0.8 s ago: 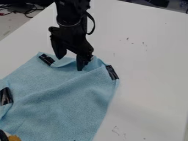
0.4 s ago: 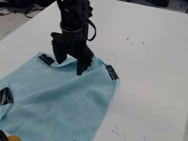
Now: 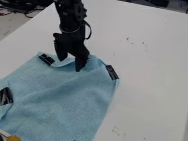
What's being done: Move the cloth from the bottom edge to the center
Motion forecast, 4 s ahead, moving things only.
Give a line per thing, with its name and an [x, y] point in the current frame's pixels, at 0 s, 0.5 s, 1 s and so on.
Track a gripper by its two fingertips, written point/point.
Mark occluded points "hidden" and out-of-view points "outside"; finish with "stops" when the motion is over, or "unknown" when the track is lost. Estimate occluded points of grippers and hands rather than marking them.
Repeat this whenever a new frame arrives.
light blue cloth with black tape: [57, 102] [57, 102] [57, 102] [57, 101] [64, 91] [67, 87] stops
black robot gripper: [61, 61]/[78, 71] [59, 64]/[73, 72] [59, 65]/[68, 71] [62, 62]/[64, 63] [71, 42]/[73, 42] [77, 39]/[79, 40] [79, 37]/[82, 40] [81, 31]/[86, 38] [83, 26]/[90, 36]

